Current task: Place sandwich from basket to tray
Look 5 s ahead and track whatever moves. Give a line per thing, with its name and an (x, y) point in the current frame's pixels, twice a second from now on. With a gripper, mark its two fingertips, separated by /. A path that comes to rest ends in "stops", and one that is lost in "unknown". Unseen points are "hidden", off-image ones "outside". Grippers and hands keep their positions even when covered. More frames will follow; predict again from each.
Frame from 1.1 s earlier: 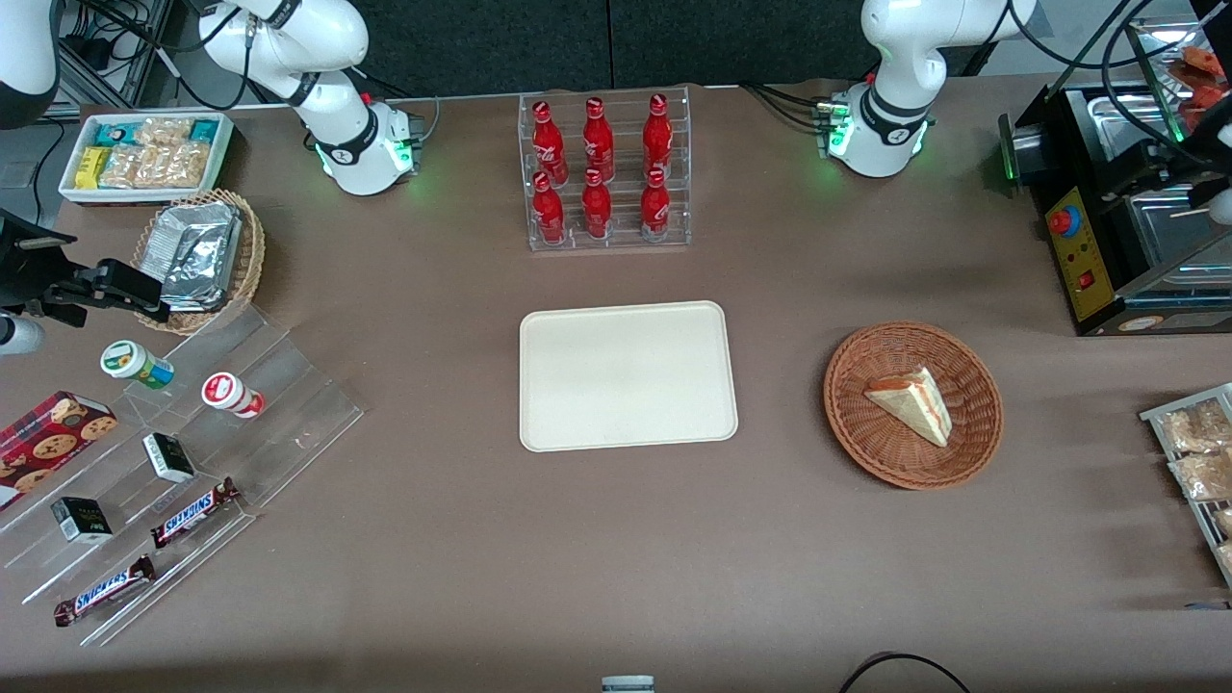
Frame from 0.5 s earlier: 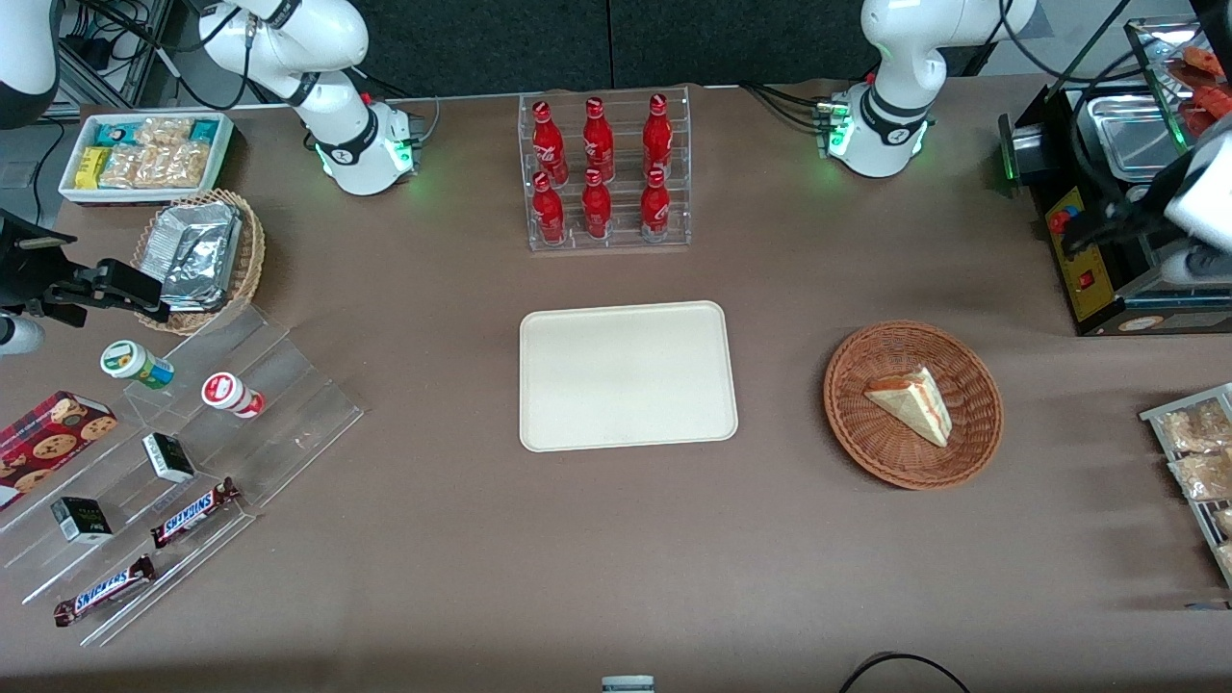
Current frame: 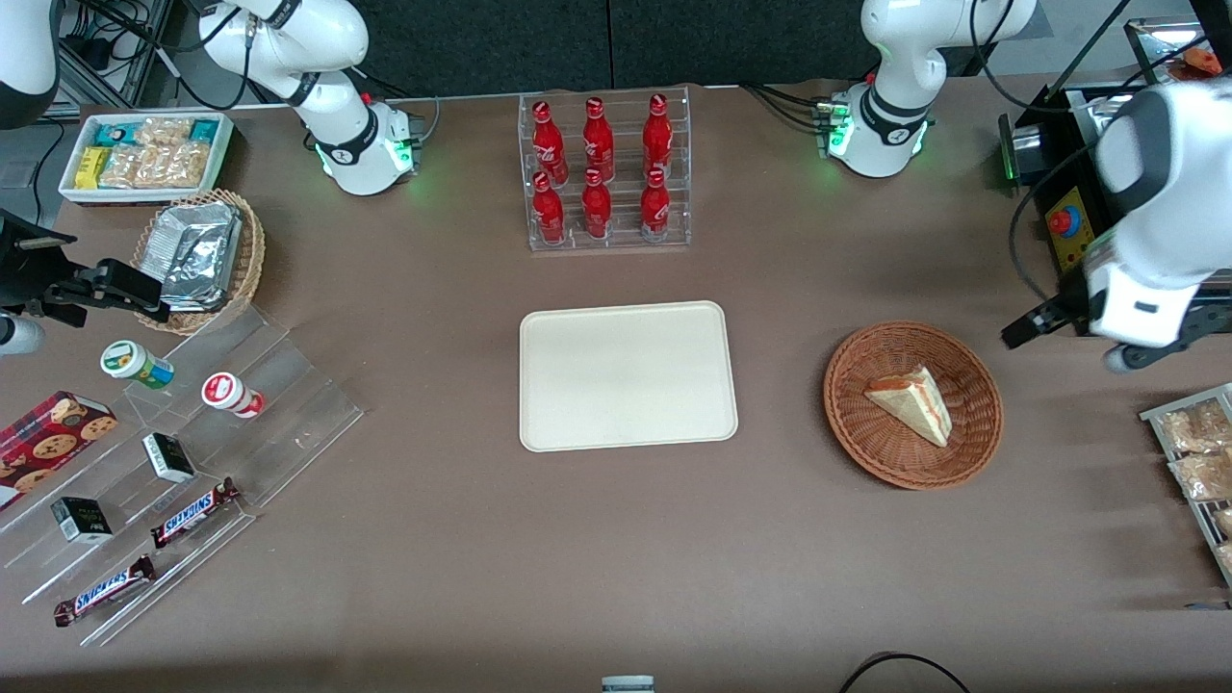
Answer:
triangular sandwich: (912, 402) (912, 402) (912, 402) (912, 402) (912, 403) (905, 407) (847, 390) (787, 373) (678, 368) (630, 366) (620, 366)
gripper: (1007, 344)/(1060, 315) (940, 387)/(976, 350) (915, 413)/(945, 375) (905, 411)/(935, 374) (901, 409)/(929, 374) (901, 404)/(912, 391) (910, 376)/(918, 369) (776, 342)/(786, 339) (670, 337)/(679, 335) (625, 337)/(634, 336) (615, 347)/(623, 346)

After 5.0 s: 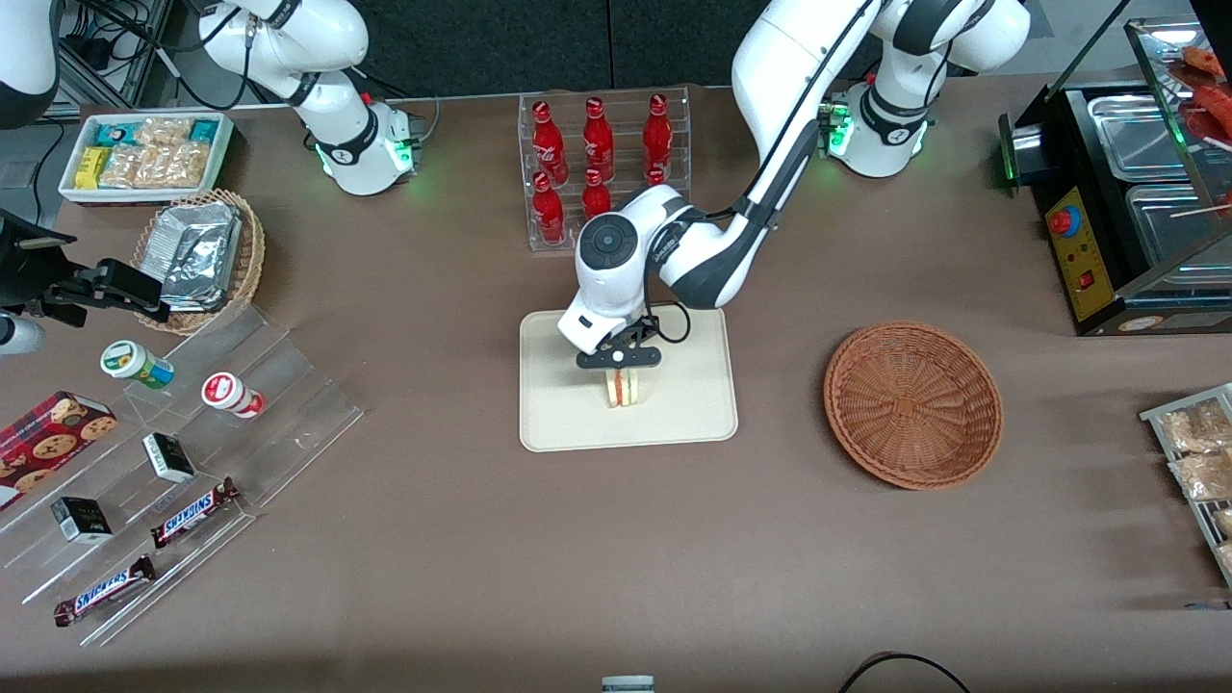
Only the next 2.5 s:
gripper: (615, 347)/(623, 346) (606, 347)/(631, 345) (601, 317)/(657, 310) (691, 265)/(758, 247) (846, 246)/(923, 238) (984, 230)/(1067, 231)

